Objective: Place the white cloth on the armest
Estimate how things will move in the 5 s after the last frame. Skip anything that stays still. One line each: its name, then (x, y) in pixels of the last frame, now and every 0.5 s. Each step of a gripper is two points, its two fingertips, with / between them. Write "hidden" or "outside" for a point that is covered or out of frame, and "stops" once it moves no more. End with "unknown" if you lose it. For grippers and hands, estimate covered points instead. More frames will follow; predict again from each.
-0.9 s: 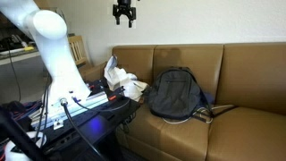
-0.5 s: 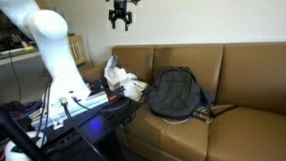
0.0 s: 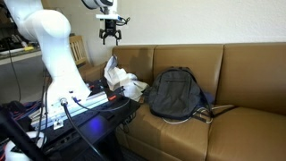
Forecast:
white cloth: (124, 81) (124, 81) (124, 82) (124, 83) (125, 83) (125, 84) (125, 84) (125, 84) (121, 80) (113, 73) (104, 66)
small crumpled bluish-white item: (130, 77) (130, 77) (130, 77) (130, 77) (130, 77) (130, 77) (131, 78) (131, 78) (129, 72) (124, 71) (118, 71)
gripper: (117, 45)/(105, 45) (118, 47)/(107, 47) (118, 68)/(108, 68) (118, 73)/(109, 73) (123, 75)/(114, 77) (129, 84)/(121, 85) (130, 87)/(124, 88) (129, 87)/(126, 87) (123, 79)/(121, 79) (113, 65)/(112, 65) (98, 50)/(96, 50)

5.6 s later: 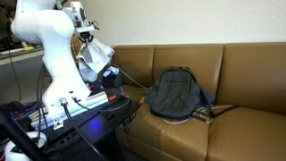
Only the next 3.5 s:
white cloth: (94, 58) (98, 70) (93, 65) (92, 61) (98, 72) stops
small crumpled bluish-white item: (111, 72) (112, 72) (111, 75) (109, 84) stops
gripper: (90, 46)/(88, 47) (94, 62)/(93, 62) (89, 57)/(87, 57) (87, 51)/(86, 51) (99, 64)/(97, 64) (96, 76)/(95, 76) (101, 73)/(97, 73) (103, 62)/(95, 64)

